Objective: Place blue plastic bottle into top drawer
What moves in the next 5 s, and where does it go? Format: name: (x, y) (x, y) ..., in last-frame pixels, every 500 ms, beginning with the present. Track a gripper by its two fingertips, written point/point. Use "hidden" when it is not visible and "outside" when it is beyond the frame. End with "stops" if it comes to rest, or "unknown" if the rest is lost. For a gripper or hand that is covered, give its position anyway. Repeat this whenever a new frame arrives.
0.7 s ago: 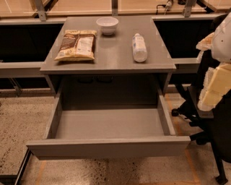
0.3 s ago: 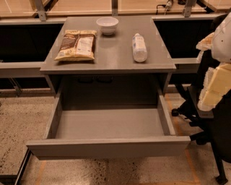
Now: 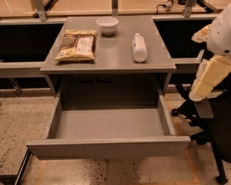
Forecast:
plastic water bottle with blue and white label: (139, 48) (139, 48) (139, 48) (139, 48) (139, 48) (139, 48) (139, 48) (139, 48) (139, 48) (138, 47) (135, 45)
robot gripper: (194, 97)/(194, 38) (173, 65)/(185, 16) (161, 58)/(180, 16) (149, 62)/(171, 27) (138, 61)/(160, 34) (133, 62)/(155, 38) (129, 65)/(151, 42) (127, 59)/(147, 40) (125, 54)/(145, 37) (124, 51)/(142, 38) (126, 50)/(138, 40)

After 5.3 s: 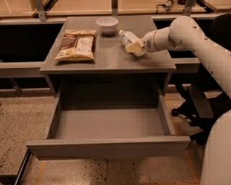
plastic water bottle with blue and white label: (132, 43) (130, 42) (135, 46) (134, 58) (132, 72) (130, 73) (125, 85) (122, 101) (122, 116) (122, 124) (121, 130)
robot gripper: (127, 50)/(136, 41) (129, 50)/(137, 41) (135, 53)/(142, 43) (138, 65)/(145, 53) (140, 78)/(144, 64) (138, 80)/(142, 65) (133, 92)/(135, 77) (130, 107)/(132, 93) (129, 121)/(131, 108) (131, 129)/(133, 114) (132, 135)/(136, 114)

